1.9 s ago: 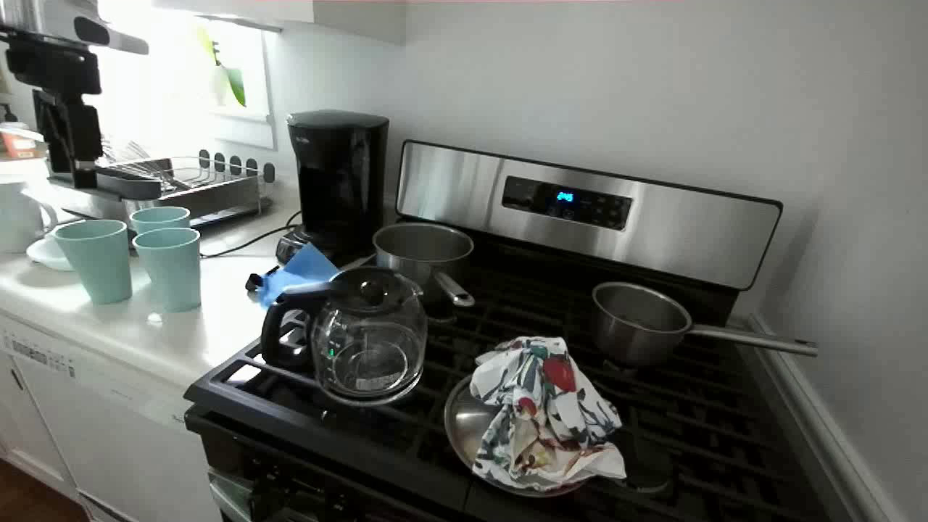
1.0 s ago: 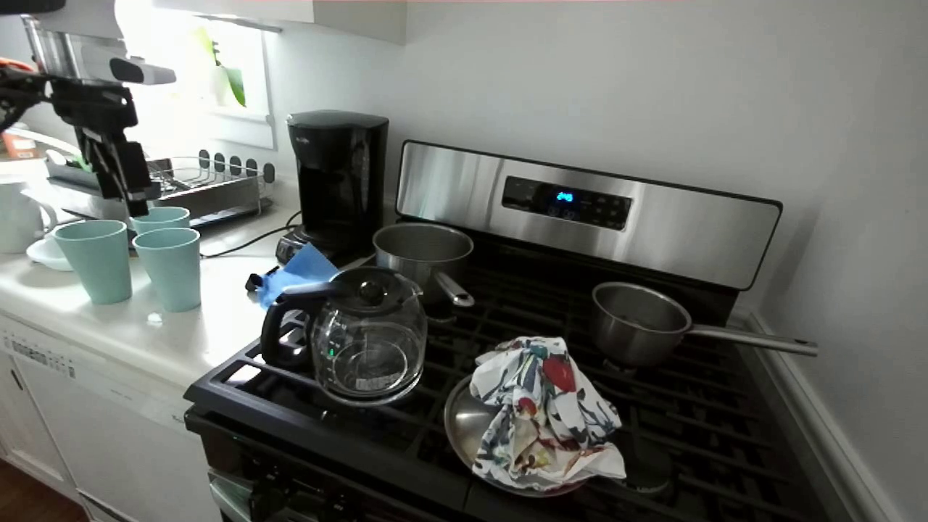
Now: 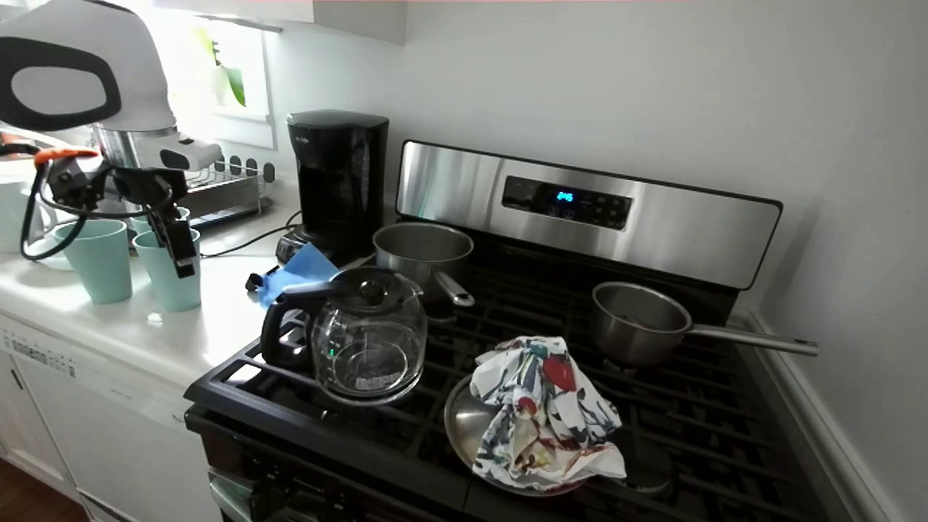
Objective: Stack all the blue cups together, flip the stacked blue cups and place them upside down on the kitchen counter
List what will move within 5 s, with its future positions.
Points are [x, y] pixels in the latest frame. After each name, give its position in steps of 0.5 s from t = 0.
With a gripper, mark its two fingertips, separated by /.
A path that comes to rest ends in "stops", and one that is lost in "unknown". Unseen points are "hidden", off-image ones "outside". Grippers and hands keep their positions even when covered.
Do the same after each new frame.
light blue plastic cup: [173, 268] [173, 268] [175, 270] [166, 255] [120, 187] [82, 158] [75, 179] [75, 198] [82, 216] [89, 234] [94, 245]
gripper: [187, 277]/[170, 253] [185, 280]/[179, 268] [183, 275]/[183, 273] [178, 257]/[177, 256] [129, 170]/[127, 169] [101, 145]/[99, 145] [96, 169]/[94, 168] [101, 190]/[99, 189] [109, 215]/[107, 215] [122, 232]/[119, 232] [126, 233]/[117, 232]

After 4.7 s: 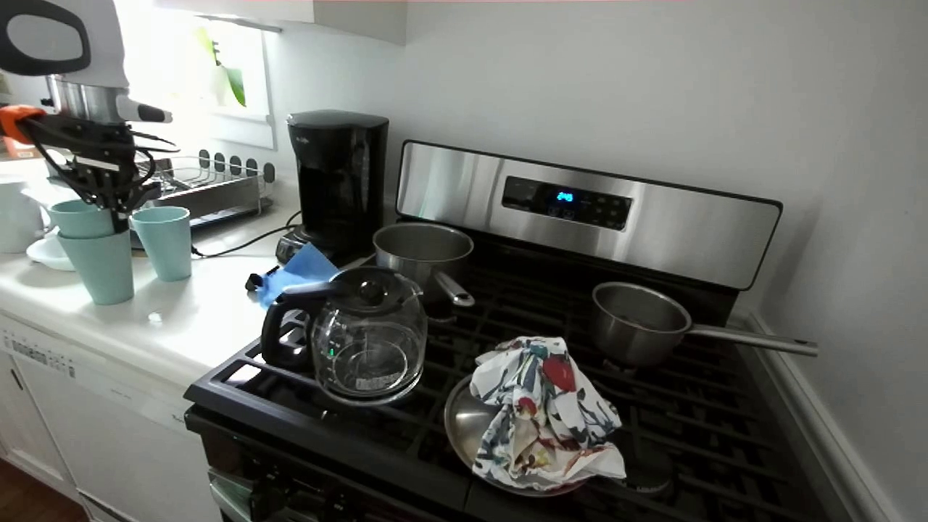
light blue plastic cup: [93, 242] [96, 248] [98, 254] [100, 253] [92, 203] [98, 174] [117, 174] [132, 186] [145, 205] [157, 225] [151, 228]
light blue plastic cup: [100, 261] [100, 261] [100, 261] [101, 259] [94, 209] [101, 180] [120, 180] [135, 192] [147, 211] [159, 231] [154, 233]
gripper: [122, 232]/[119, 232] [135, 235]/[112, 232] [126, 241]/[122, 241] [125, 241]/[121, 240] [110, 192]/[106, 191] [118, 131]/[114, 130] [141, 153]/[137, 152] [153, 180]/[150, 179] [161, 199]/[157, 198] [176, 205]/[147, 197] [190, 208]/[144, 193]

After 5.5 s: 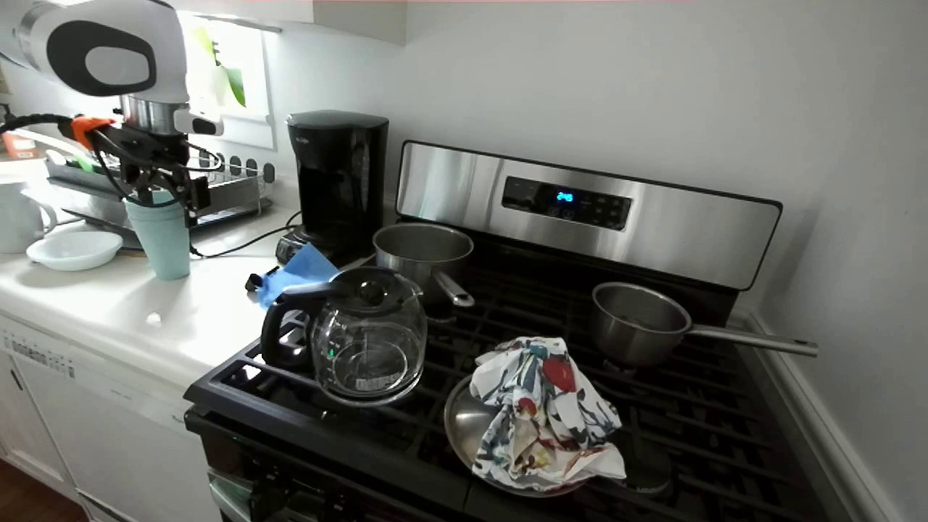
light blue plastic cup: [160, 228] [160, 229] [186, 235] [188, 238] [188, 241] [200, 260] [207, 266] stops
light blue plastic cup: [161, 233] [161, 235] [187, 241] [191, 244] [192, 246] [206, 262] [214, 267] stops
light blue plastic cup: [164, 241] [164, 241] [190, 246] [195, 250] [197, 252] [213, 264] [221, 268] stops
gripper: [191, 227]/[150, 211] [192, 244]/[172, 236] [210, 244]/[204, 241] [223, 238]/[218, 237] [209, 229]/[204, 230] [198, 242]/[174, 246] [202, 238]/[168, 242] [207, 242]/[186, 233] [214, 258]/[208, 237] [215, 271]/[221, 244] [217, 289]/[226, 263]

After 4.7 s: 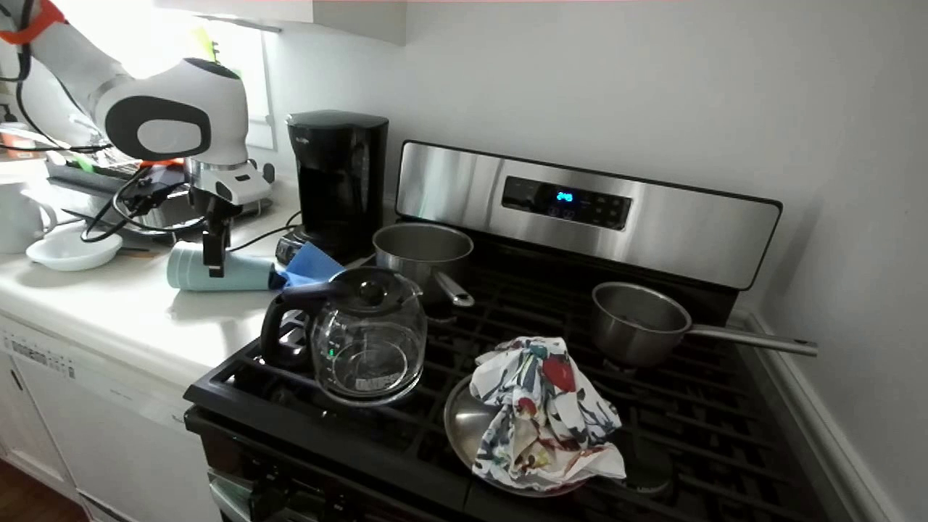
light blue plastic cup: [213, 268] [209, 271] [194, 259] [181, 244] [193, 248] [194, 264] [184, 283] [184, 283] [177, 286] [172, 287] [165, 285]
light blue plastic cup: [220, 270] [215, 272] [201, 260] [188, 244] [201, 250] [201, 266] [190, 284] [190, 284] [184, 287] [179, 287] [171, 282]
light blue plastic cup: [228, 271] [223, 273] [209, 261] [197, 244] [209, 251] [210, 268] [199, 287] [199, 287] [193, 288] [188, 287] [178, 278]
gripper: [218, 278]/[225, 250] [219, 289]/[228, 266] [198, 276]/[208, 257] [188, 247]/[201, 233] [203, 247]/[219, 234] [209, 256]/[228, 244] [209, 271]/[228, 257] [218, 285]/[234, 267] [225, 304]/[235, 285] [224, 304]/[233, 286] [211, 274]/[223, 260]

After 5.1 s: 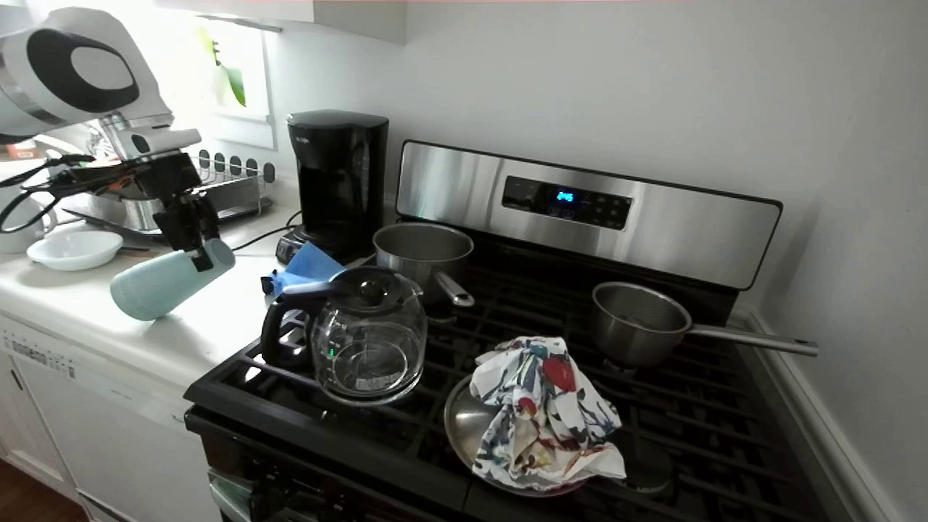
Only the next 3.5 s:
light blue plastic cup: [164, 284] [177, 286] [223, 287] stops
light blue plastic cup: [170, 281] [181, 280] [222, 281] stops
light blue plastic cup: [177, 277] [186, 274] [220, 274] stops
gripper: [209, 271]/[222, 257] [208, 259]/[225, 248] [216, 250]/[234, 241] [216, 250]/[235, 240] [211, 249]/[235, 237] [211, 234]/[236, 221] [195, 191]/[211, 176] [150, 163]/[171, 153]

